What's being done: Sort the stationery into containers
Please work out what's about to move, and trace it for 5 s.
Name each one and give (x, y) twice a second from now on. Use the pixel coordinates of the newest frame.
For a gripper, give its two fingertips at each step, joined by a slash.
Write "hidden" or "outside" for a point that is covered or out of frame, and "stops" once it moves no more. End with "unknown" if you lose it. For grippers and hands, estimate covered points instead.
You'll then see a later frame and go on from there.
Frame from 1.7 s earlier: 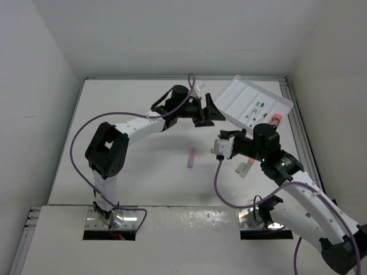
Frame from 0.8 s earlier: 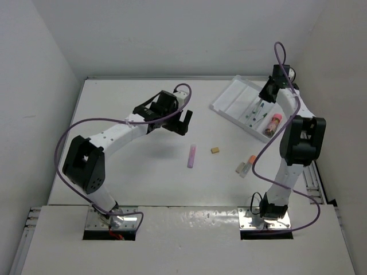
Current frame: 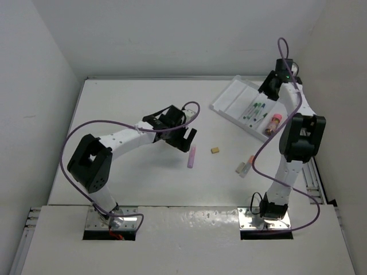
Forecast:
pink highlighter: (192, 156) (194, 159) (196, 162) (201, 161) (200, 161) hidden (230, 103) (238, 100) (237, 108) stops
robot's left gripper: (174, 141)/(189, 150) (186, 153)/(197, 159) (197, 158)/(201, 159) (203, 157)/(206, 157) (203, 160)/(205, 160) (197, 155)/(206, 153) (151, 113)/(165, 110) (148, 118)/(163, 116) (150, 119)/(164, 117) (148, 117)/(164, 115) (143, 119)/(160, 118)
robot's right gripper: (261, 92)/(268, 97) (260, 107)/(269, 107) (235, 142)/(240, 132) (211, 171)/(204, 158) (200, 174)/(193, 165) (193, 164)/(192, 162) (223, 87)/(226, 85) (240, 91)/(242, 92) (236, 95)/(245, 100) (251, 109)/(258, 111) (246, 157)/(253, 160)

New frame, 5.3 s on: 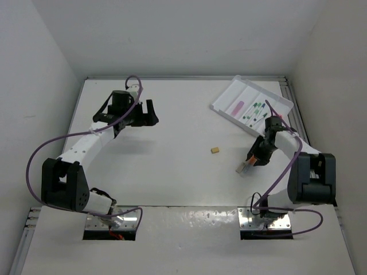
orange-capped highlighter: (248, 166) (248, 166) (248, 157) (245, 100) (240, 88) (240, 99) hidden (245, 98) stops
robot's left gripper: (141, 120)/(158, 120) (142, 124)/(159, 123) (142, 123)/(159, 123) (146, 119)/(162, 118) (149, 120)/(165, 119) (150, 124)/(165, 123) (149, 122)/(165, 122) (145, 119)/(161, 121) (143, 119)/(160, 122) stops
robot's right gripper: (247, 160)/(254, 164) (248, 160)/(254, 164) (253, 162)/(254, 163) (251, 87)/(254, 88) (242, 86)/(244, 88) (241, 95)/(248, 99) (244, 110)/(248, 110) (237, 169)/(247, 161) (235, 169)/(246, 158) (237, 173)/(246, 162) (237, 159)/(242, 152)

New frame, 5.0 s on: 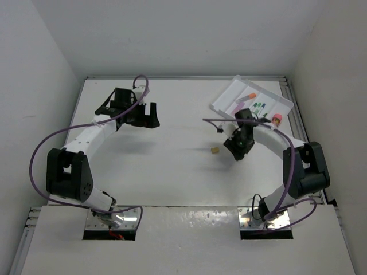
small tan eraser: (215, 150) (215, 150) (215, 150) (215, 150) (215, 150) hidden (213, 148) (204, 131) (200, 130) (199, 137) (200, 145)
robot's left gripper: (143, 122)/(159, 124) (144, 120)/(160, 122) (148, 124)/(163, 126) (156, 118)/(171, 123) (200, 127)/(209, 139) (213, 142)/(216, 152) (213, 148)/(215, 150) (198, 117)/(198, 118) (195, 121)/(194, 120) (198, 141)/(198, 141) (200, 146)/(200, 146)
robot's right gripper: (237, 158)/(242, 152) (225, 82)/(233, 77) (221, 92)/(228, 88) (220, 98)/(233, 90) (259, 89)/(276, 88) (250, 140)/(263, 141) (250, 134)/(260, 134) (211, 128)/(223, 115) (199, 131)/(204, 115) (203, 144)/(203, 130) (203, 150)/(202, 139)

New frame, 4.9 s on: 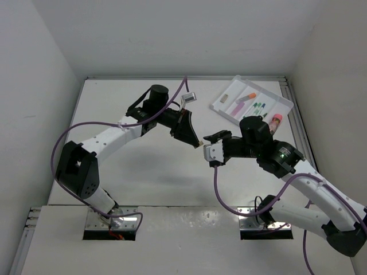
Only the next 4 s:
small tan eraser: (200, 144) (200, 147) hidden hidden hidden hidden hidden hidden (233, 89)
robot's left gripper: (200, 145)/(199, 145) (201, 147)/(200, 148) (201, 146)/(200, 148) (152, 92)/(164, 93) (149, 111)/(161, 109) (148, 112)/(160, 110) (133, 101)/(149, 101) (115, 120)/(134, 122) (111, 126)/(130, 129)
robot's right gripper: (204, 149)/(203, 139) (201, 151)/(200, 143) (200, 147)/(200, 146) (219, 101)/(219, 100) (237, 80)/(237, 79) (234, 86)/(239, 85) (226, 85)/(241, 80) (236, 142)/(251, 136) (239, 139)/(256, 136)

